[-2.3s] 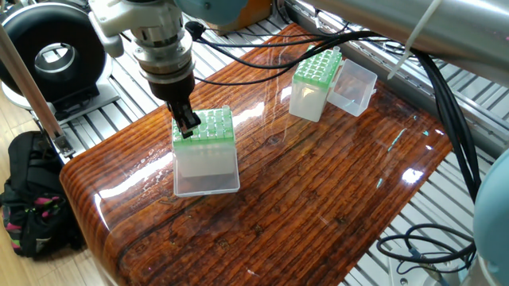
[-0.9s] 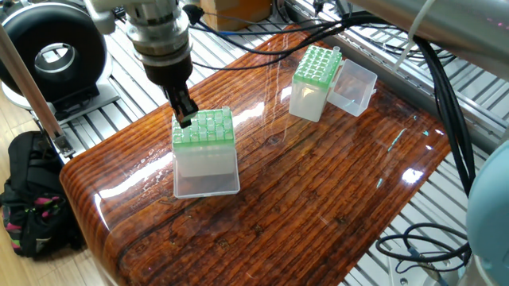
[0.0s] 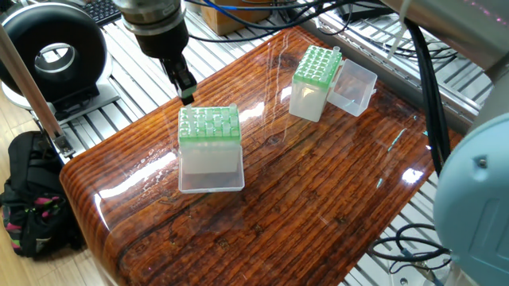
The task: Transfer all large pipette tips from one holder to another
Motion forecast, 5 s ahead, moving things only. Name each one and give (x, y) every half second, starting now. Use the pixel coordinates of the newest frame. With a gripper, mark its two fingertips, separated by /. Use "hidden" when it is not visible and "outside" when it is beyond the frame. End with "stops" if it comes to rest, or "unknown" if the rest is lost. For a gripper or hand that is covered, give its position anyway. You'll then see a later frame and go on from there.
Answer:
clear pipette tip: (192, 125) (192, 125) (192, 118) (193, 112) (193, 106) (194, 105) (186, 102) (173, 100) (178, 90) (189, 70) (189, 70)
gripper: (189, 104)/(186, 99) (186, 100)/(182, 95) (187, 94)/(183, 89) (188, 88)/(184, 82) (192, 82)/(188, 76) (180, 81)/(176, 76) (171, 78)/(168, 73) (183, 53)/(181, 47) (217, 32)/(215, 24) (219, 40)/(218, 34) (246, 30)/(246, 24)

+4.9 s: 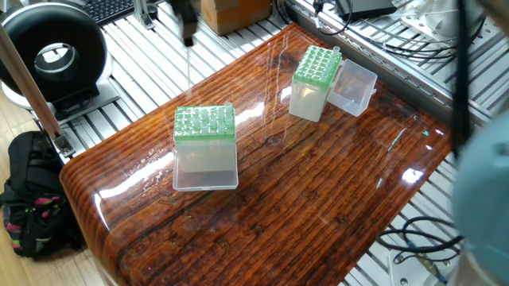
clear pipette tip: (189, 70) (189, 70) (265, 36) (286, 29) (296, 34) (305, 31) (305, 31) (305, 31) (327, 18) (332, 21) (333, 25)
gripper: (218, 32)/(216, 24) (220, 41)/(220, 35) (250, 26)/(250, 19) (286, 5)/outside (288, 9)/(287, 2) (284, 23)/(285, 17) (308, 9)/(308, 3) outside (324, 5)/outside (327, 0)/outside outside

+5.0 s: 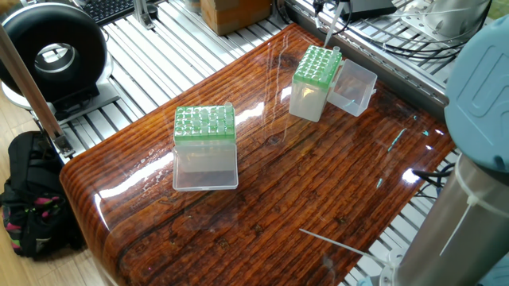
clear pipette tip: (333, 25) (333, 26) (334, 28) (335, 31) (336, 33) (335, 33) (335, 34) (335, 34) (323, 68) stops
gripper: (340, 5)/outside (341, 9)/(340, 3) (342, 11)/(340, 6) (342, 12)/(340, 7) (341, 14)/(339, 9) (341, 15)/(339, 10) (338, 15)/(334, 7) (332, 13)/(329, 4) (310, 12)/(309, 3) (293, 22)/(296, 12) (276, 49)/(281, 40)

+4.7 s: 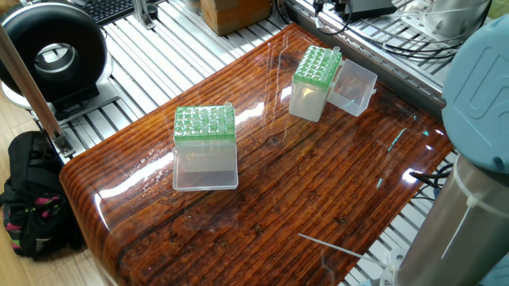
gripper: (319, 12)/(317, 3) (296, 19)/(298, 9) (279, 38)/(284, 29) (272, 68)/(278, 60) (265, 93)/(272, 85) (264, 101)/(271, 92) (262, 102)/(268, 94) (262, 98)/(268, 90) (262, 97)/(267, 89) (259, 96)/(265, 88) (260, 92)/(265, 84)

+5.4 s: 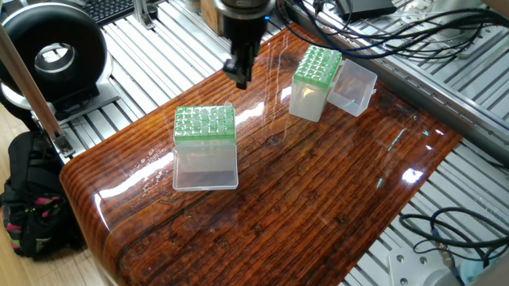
gripper: (241, 90)/(247, 81) (220, 94)/(226, 86) (213, 98)/(220, 89) (208, 95)/(215, 87) (207, 97)/(213, 87) (194, 97)/(202, 87) (184, 98)/(193, 88) (184, 101)/(192, 92) (178, 106)/(186, 97) (169, 106)/(176, 97) (167, 105)/(174, 96)

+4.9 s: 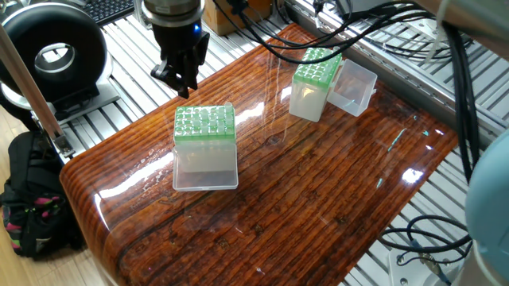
gripper: (168, 107)/(176, 98) (167, 105)/(174, 96) (159, 107)/(167, 98) (161, 108)/(168, 100) (178, 119)/(185, 110) (178, 121)/(186, 111) (184, 125)/(191, 113) (187, 130)/(193, 118) (189, 134)/(195, 122) (192, 134)/(196, 122) (190, 129)/(194, 117)

